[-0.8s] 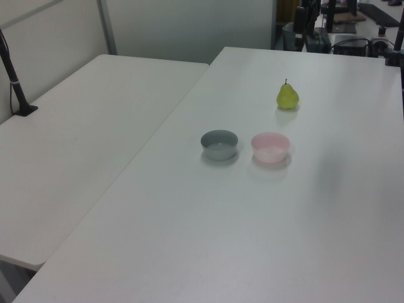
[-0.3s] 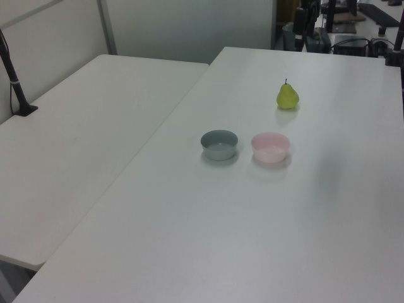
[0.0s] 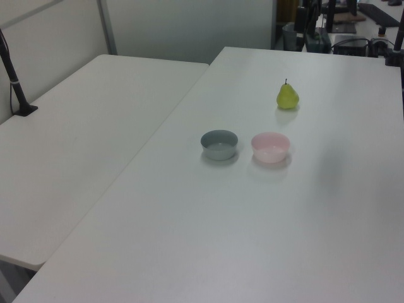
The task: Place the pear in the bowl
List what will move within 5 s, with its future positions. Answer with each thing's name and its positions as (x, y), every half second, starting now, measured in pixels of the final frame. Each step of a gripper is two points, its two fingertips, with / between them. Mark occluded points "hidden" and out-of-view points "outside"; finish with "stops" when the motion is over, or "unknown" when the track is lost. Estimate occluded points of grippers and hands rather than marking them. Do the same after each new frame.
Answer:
green pear: (288, 97) (288, 97) (288, 97) (288, 97) (288, 98) (287, 97) (289, 83) (290, 54) (272, 74) (271, 103) (267, 127)
gripper: (310, 35)/(300, 45) (311, 33)/(304, 43) (304, 47)/(299, 58) (296, 75)/(292, 87) (290, 93)/(287, 106) (290, 96)/(287, 106) (291, 82)/(288, 92) (293, 52)/(289, 62) (274, 71)/(270, 83) (274, 99)/(271, 113) (270, 125)/(266, 138)

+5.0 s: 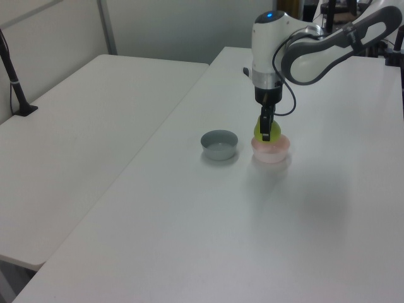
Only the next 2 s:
green pear: (267, 129) (268, 138) (269, 144) stops
gripper: (270, 126)/(266, 140) (270, 135)/(266, 149) (271, 133)/(266, 151) (268, 126)/(263, 143) (276, 88)/(270, 105)

